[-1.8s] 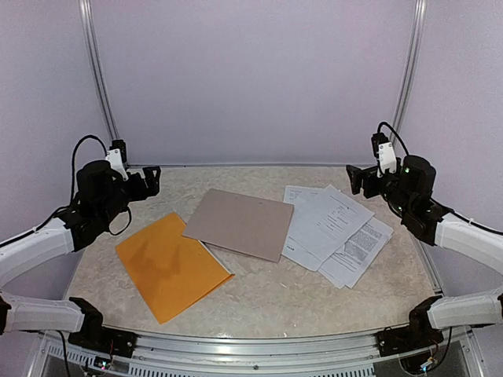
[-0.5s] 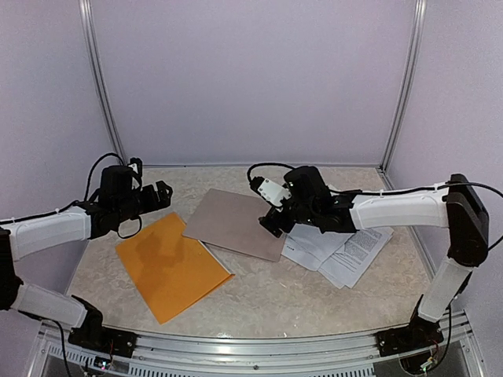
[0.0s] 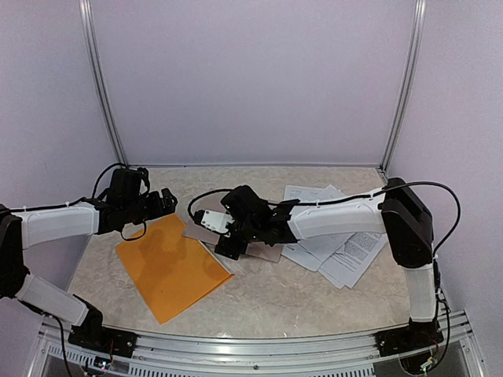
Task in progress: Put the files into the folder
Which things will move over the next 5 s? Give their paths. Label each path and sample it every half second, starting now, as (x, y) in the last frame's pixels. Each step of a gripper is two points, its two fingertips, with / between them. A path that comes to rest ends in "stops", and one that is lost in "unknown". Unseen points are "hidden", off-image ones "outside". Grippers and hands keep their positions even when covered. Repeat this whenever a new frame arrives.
pinkish-brown clip folder: (239, 223) (239, 223) (240, 221) (242, 219) (242, 216) (244, 210) (257, 179) (269, 152) (262, 147) (262, 145) (266, 148)
white printed sheet: (327, 221) (327, 221) (327, 221) (327, 221) (327, 223) (326, 229) stops
robot's left gripper: (150, 209)/(175, 200) (148, 211)/(174, 202) (148, 211)/(173, 202) (146, 210)/(172, 201) (146, 210)/(172, 201) (153, 209)/(178, 200) (178, 207)/(204, 201) (195, 199)/(218, 193) (200, 204)/(221, 196) (208, 209)/(223, 199) (221, 191)/(229, 184)
robot's right gripper: (217, 248)/(227, 219) (218, 255)/(224, 230) (224, 251)/(229, 230) (227, 244)/(229, 231) (228, 219)/(228, 219) (235, 175)/(235, 175) (259, 134)/(259, 133) (277, 103)/(277, 103) (274, 96)/(274, 96) stops

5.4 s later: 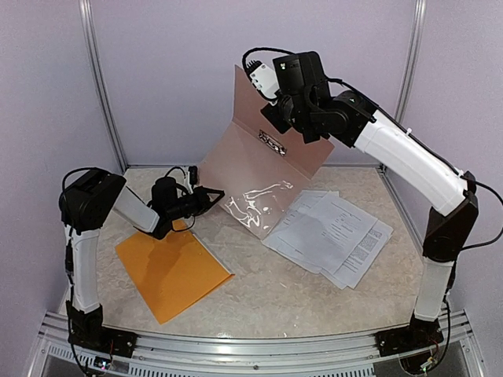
pinkish-brown clip folder: (270, 150) (268, 155) (253, 199) (247, 237) (253, 249) (240, 247) stops
robot's left gripper: (222, 193)/(222, 193) (204, 168)/(204, 168) (171, 194)/(171, 194) (173, 226)/(173, 226) (180, 237)/(180, 237) (172, 226)/(173, 226) (162, 232)/(173, 232) (140, 221)/(168, 220) (146, 200)/(175, 197) (152, 195)/(181, 192) (158, 192)/(187, 191)
robot's right gripper: (280, 99)/(280, 99) (309, 102)/(309, 102) (318, 169)/(318, 168) (330, 216)/(330, 216) (338, 232)/(346, 228) (337, 228)/(356, 224) (359, 217)/(376, 221) (364, 219)/(376, 227) (360, 221)/(369, 230) (360, 222)/(365, 229) (364, 220)/(364, 220)

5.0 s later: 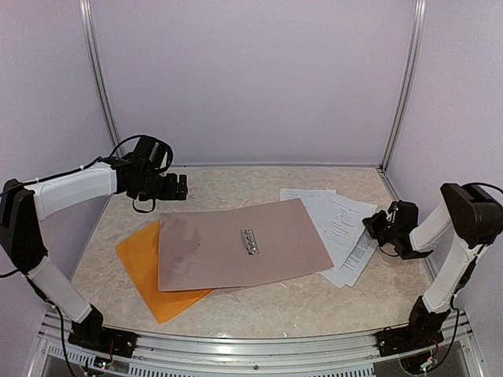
pinkish-brown clip folder: (240, 247) (240, 247) (240, 247) (240, 247) (240, 247) (240, 247) (242, 247) (253, 245) (265, 245) (268, 249) (270, 252)
white printed sheet: (330, 227) (346, 196) (301, 187) (249, 191) (246, 220) (251, 212) (254, 213) (259, 209) (270, 198) (274, 205) (279, 212)
robot's left gripper: (158, 192)/(187, 191) (161, 194)/(190, 193) (170, 189)/(197, 185) (150, 204)/(177, 196) (149, 220)/(174, 210) (157, 233)/(176, 224) (159, 250)/(175, 241) (181, 231)/(181, 231) (196, 221)/(196, 221) (203, 222)/(208, 220) (199, 229)/(220, 227)
robot's right gripper: (364, 220)/(364, 220) (374, 166)/(374, 166) (315, 144)/(315, 144) (261, 158)/(261, 158) (262, 192)/(262, 192) (266, 181)/(266, 181) (269, 183)/(269, 183) (272, 179)/(272, 179) (287, 166)/(287, 166) (292, 182)/(292, 182) (290, 183)/(290, 183)

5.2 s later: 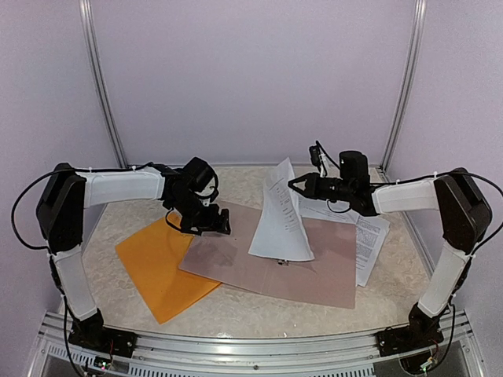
white printed sheet: (281, 214) (281, 219) (281, 222) (278, 222) (277, 222) (277, 222) (276, 223) (269, 226) (259, 229) (262, 228) (268, 214)
robot's left gripper: (201, 233)/(229, 232) (211, 250)/(243, 255) (210, 259)/(243, 266) (184, 234)/(215, 236) (192, 236)/(219, 236) (192, 240)/(214, 239) (191, 239)/(216, 238) (193, 239)/(219, 237) (193, 242)/(212, 240) (193, 241)/(210, 239) (192, 239)/(215, 234)
robot's right gripper: (290, 184)/(290, 184) (289, 190)/(289, 190) (286, 194)/(286, 194) (279, 192)/(279, 192) (277, 195)/(277, 195) (276, 194)/(276, 194) (275, 196)/(275, 196) (274, 197)/(274, 197) (274, 199)/(274, 199) (278, 199)/(278, 199) (285, 185)/(285, 185)

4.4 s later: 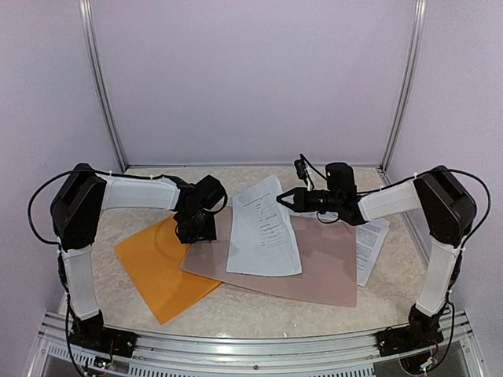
white printed sheet: (261, 229) (267, 216) (275, 210) (278, 211) (273, 220) (274, 217) (290, 211) (293, 215) (290, 217) stops
robot's left gripper: (193, 241)/(210, 239) (192, 239)/(215, 234) (192, 238)/(218, 233) (191, 240)/(217, 235) (190, 240)/(216, 236) (191, 239)/(218, 236) (209, 238)/(239, 249) (245, 246)/(256, 272) (243, 262)/(243, 288) (246, 264)/(240, 290) (247, 266)/(239, 290)
robot's right gripper: (278, 199)/(278, 199) (285, 185)/(285, 185) (287, 182)/(287, 182) (285, 182)/(285, 182) (281, 191)/(281, 191) (286, 185)/(286, 185) (303, 180)/(303, 180) (307, 185)/(307, 185) (305, 187)/(305, 187) stops

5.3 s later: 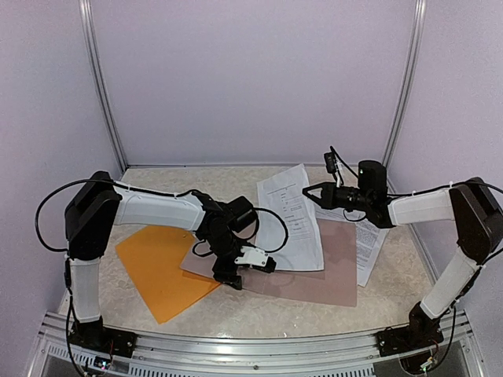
robot's left gripper: (247, 268)/(239, 289) (246, 272)/(241, 285) (246, 268)/(240, 288) (245, 255)/(242, 278) (247, 243)/(260, 267) (223, 255)/(254, 268) (219, 263)/(251, 274) (225, 263)/(257, 272) (229, 267)/(252, 272) (233, 268)/(249, 272) (236, 269)/(245, 270)

